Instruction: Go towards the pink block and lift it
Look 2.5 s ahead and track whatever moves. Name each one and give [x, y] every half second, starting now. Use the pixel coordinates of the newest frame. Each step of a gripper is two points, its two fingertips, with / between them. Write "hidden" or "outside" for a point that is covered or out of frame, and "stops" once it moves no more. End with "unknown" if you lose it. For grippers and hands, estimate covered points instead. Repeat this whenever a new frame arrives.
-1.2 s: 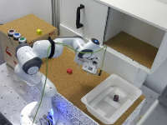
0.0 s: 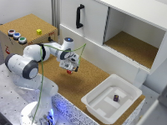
gripper: [73, 68]/[64, 66] [73, 69]/[65, 66] [74, 70]/[65, 67] [71, 69]/[68, 68] [73, 67]/[70, 66] [78, 62]/[75, 61]

